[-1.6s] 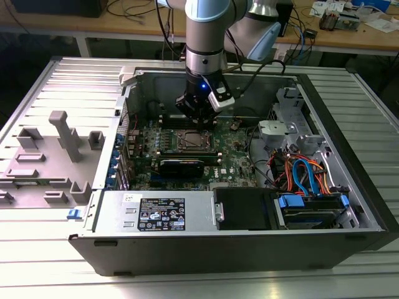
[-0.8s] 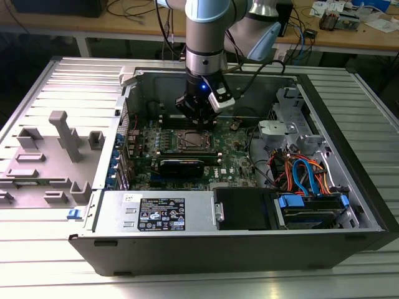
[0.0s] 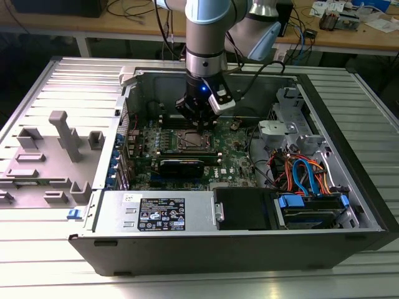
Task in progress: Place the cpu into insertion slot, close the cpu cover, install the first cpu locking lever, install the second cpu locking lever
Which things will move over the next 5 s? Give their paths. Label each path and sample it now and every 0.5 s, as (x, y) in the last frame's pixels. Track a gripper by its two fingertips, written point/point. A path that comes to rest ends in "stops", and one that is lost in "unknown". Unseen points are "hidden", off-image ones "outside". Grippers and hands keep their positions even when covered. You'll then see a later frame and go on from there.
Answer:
gripper: (200, 131)/(200, 131) (200, 130)/(200, 130) (201, 127)/(201, 127) (201, 129)/(201, 129) (201, 127)/(201, 127) (201, 130)/(201, 130) (202, 133)/(201, 133) (202, 134)/(202, 134) (202, 134)/(202, 134) (203, 138)/(202, 138) (202, 140)/(202, 140)

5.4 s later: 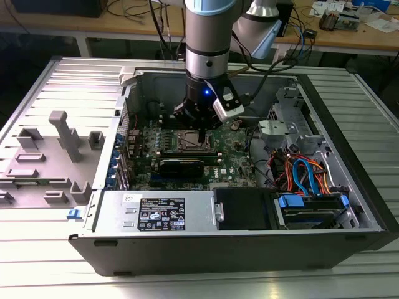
gripper: (201, 140)/(201, 140) (198, 142)/(198, 142) (195, 144)/(195, 144) (190, 144)/(190, 144) (187, 144)/(187, 144) (185, 145)/(185, 145) (184, 147)/(184, 147) (184, 147)/(184, 147) (184, 149)/(183, 149) (183, 149)/(183, 149) (183, 144)/(183, 144)

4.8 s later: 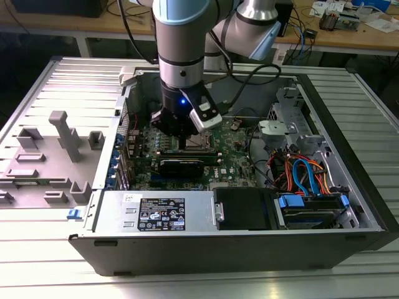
gripper: (183, 146)/(183, 146) (183, 141)/(183, 141) (184, 139)/(184, 139) (184, 140)/(184, 140) (184, 143)/(184, 143) (184, 144)/(183, 144) (184, 142)/(183, 142) (184, 139)/(184, 139) stops

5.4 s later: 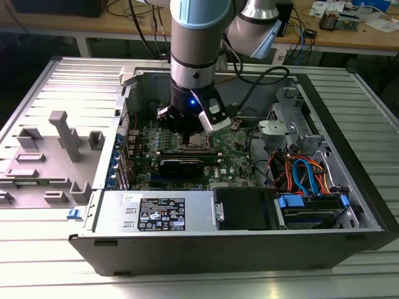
gripper: (186, 142)/(186, 142) (183, 146)/(182, 146) (182, 146)/(182, 146) (182, 146)/(181, 146) (181, 147)/(181, 147) (181, 147)/(181, 147) (181, 147)/(181, 147) (181, 147)/(181, 147) (180, 148)/(180, 148) stops

